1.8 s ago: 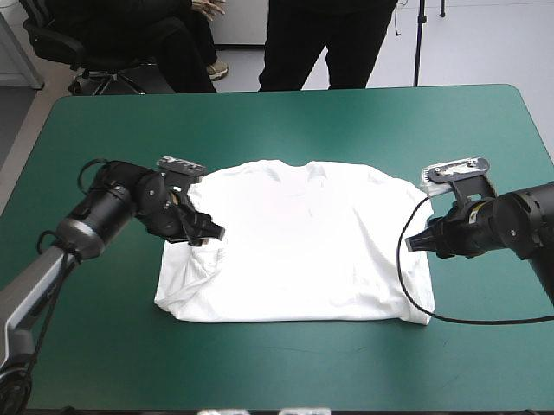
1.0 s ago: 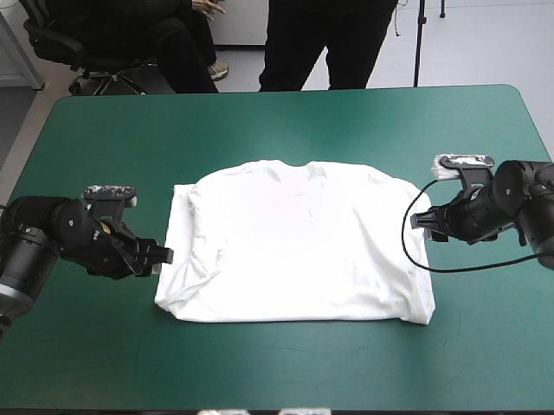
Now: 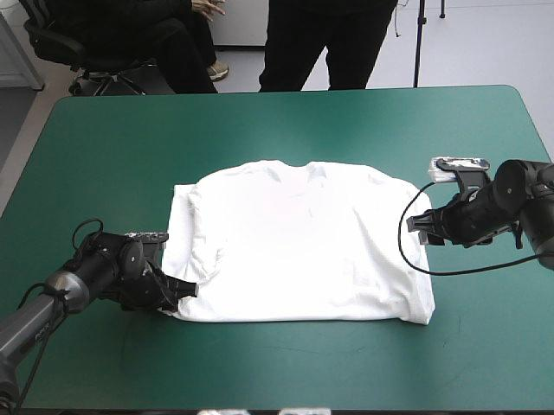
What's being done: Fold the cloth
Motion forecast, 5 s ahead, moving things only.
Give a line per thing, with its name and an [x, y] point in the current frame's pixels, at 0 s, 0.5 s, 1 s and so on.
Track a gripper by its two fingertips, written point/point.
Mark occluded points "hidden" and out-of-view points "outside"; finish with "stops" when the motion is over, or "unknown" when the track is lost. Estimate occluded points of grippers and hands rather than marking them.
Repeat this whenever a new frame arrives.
white shirt: [297, 244] [297, 244] [297, 244] [297, 241] [297, 227] [296, 213] [297, 202] [299, 199] [301, 196] stops
left gripper: [173, 302]/[164, 312] [173, 302]/[166, 311] [174, 303]/[168, 310] [174, 296]/[170, 301] [173, 263]/[169, 267] [173, 230]/[169, 234] [175, 201]/[171, 205] [184, 186]/[181, 189] [194, 172]/[190, 174] [211, 162]/[192, 168] [268, 185]/[260, 188]
right gripper: [422, 225]/[422, 243] [416, 255]/[417, 272] [410, 286]/[412, 301] [405, 301]/[409, 314] [406, 267]/[409, 277] [407, 233]/[409, 240] [407, 204]/[408, 208] [402, 189]/[404, 193] [398, 174]/[400, 179] [403, 157]/[404, 168] [404, 156]/[406, 167]

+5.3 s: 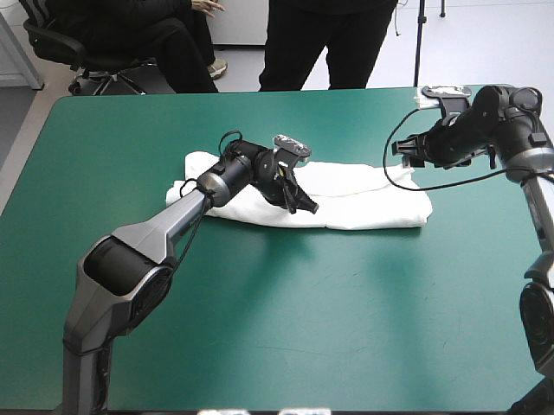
white shirt: [300, 195] [300, 195] [299, 195] [297, 195] [287, 185] [279, 180] [272, 177] [250, 183] [240, 190] stops
left gripper: [288, 205]/[283, 207] [291, 206]/[286, 207] [291, 206]/[286, 207] [291, 206]/[286, 207] [291, 206]/[286, 207] [257, 196]/[252, 199] [215, 184]/[209, 188] [159, 228]/[156, 236] [148, 235]/[145, 244] stops
right gripper: [404, 156]/[406, 167] [414, 157]/[414, 172] [402, 181]/[401, 194] [393, 191]/[393, 198] [363, 166]/[364, 171] [345, 152]/[347, 157] [332, 144]/[334, 149] [268, 157]/[269, 162] [216, 173]/[217, 180] [241, 163]/[241, 181] [273, 167]/[275, 182]

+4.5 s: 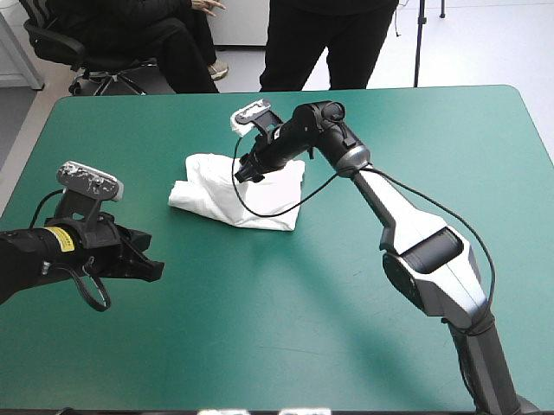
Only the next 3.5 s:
white shirt: [240, 191] [240, 191] [240, 190] [240, 190] [259, 194] [336, 197] [451, 212] [481, 217]
right gripper: [240, 163]/[239, 181] [271, 166]/[273, 182] [295, 172]/[298, 186] [282, 189]/[283, 198] [300, 197]/[302, 203] [382, 202]/[384, 206] [491, 223]/[493, 228] [517, 227]/[519, 233]

